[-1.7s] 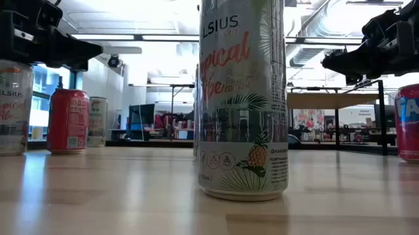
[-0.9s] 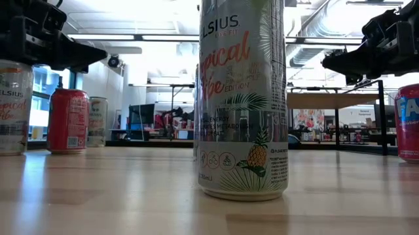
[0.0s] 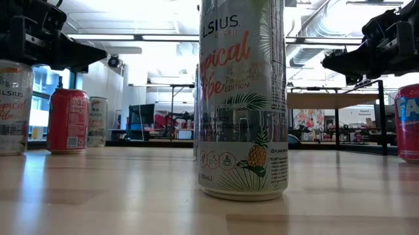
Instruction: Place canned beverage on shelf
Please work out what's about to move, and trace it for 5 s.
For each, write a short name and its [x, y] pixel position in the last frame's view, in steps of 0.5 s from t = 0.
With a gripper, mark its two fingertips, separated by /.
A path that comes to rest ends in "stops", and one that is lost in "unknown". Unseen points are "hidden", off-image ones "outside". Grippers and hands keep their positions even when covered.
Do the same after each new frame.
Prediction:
robot's right gripper: [321, 66]/[321, 66] [321, 66]/[321, 66] [321, 66]/[321, 66] [321, 65]/[321, 65] [325, 34]/[325, 34] [315, 12]/[315, 12] [353, 21]/[353, 21] [400, 38]/[395, 46] [417, 70]/[412, 79] outside/[418, 100] [409, 100]/outside

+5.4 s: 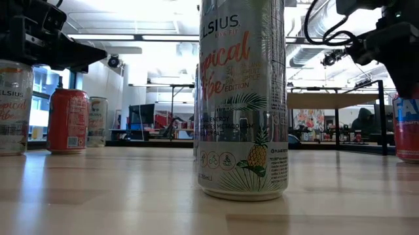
red Fanta can: [416, 123] [411, 123] [405, 109] [345, 35] [278, 26] [290, 31] [322, 37] [345, 57] [340, 63] [335, 70] [335, 71]
robot's right gripper: [403, 97]/outside [405, 112]/[418, 113] [409, 91]/[411, 96] [340, 21]/[339, 35] [276, 30]/[274, 38] [290, 27]/[290, 33] [330, 32]/[327, 36] [355, 58]/[347, 58] [342, 64]/[336, 64] [335, 63]/[332, 64] [338, 62]/[333, 61]

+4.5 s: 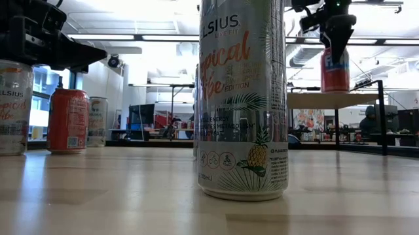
robot's right gripper: [335, 63]/[332, 64] [338, 62]/[333, 61] [338, 61]/[334, 61] [329, 49]/[328, 48] outside/[311, 10] outside outside outside outside outside outside

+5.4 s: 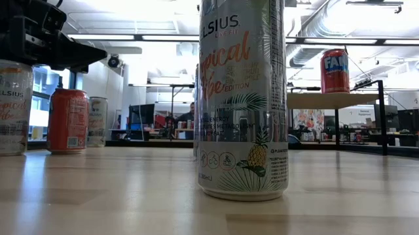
red Fanta can: hidden hidden hidden hidden hidden hidden [411, 1] hidden [278, 33] [278, 46] [286, 57]
robot's right gripper: outside outside outside outside outside outside outside outside [282, 35]/[283, 36] [280, 53]/[282, 55] [294, 66]/[296, 69]

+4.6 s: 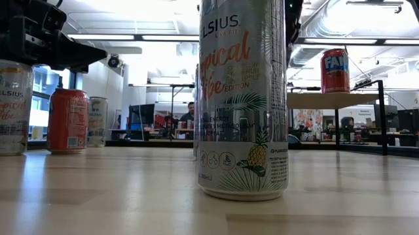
red Fanta can: [278, 50] [288, 59] [297, 67] [306, 76] [306, 77] [306, 77] [307, 77] [310, 77] [313, 78] [316, 78] [318, 78]
robot's right gripper: [282, 57]/[285, 59] [299, 64]/[300, 67] [307, 68]/[309, 71] [309, 69]/[311, 70] [314, 62]/[315, 61] [292, 51]/[296, 53] [298, 63]/[301, 63] [301, 62]/[304, 60] [301, 64]/[306, 60] [302, 64]/[307, 60] [305, 64]/[310, 59]

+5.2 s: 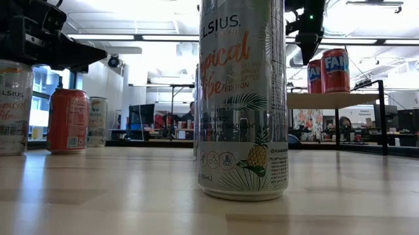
robot's right gripper: [306, 64]/[310, 59] [310, 57]/[315, 56] [314, 63]/[318, 59] [304, 56]/[309, 54] [300, 18]/[301, 27] outside/[315, 8] [328, 16]/[329, 20] [325, 28]/[322, 33] [314, 42]/[319, 43] [301, 57]/[311, 53] [305, 66]/[321, 65]

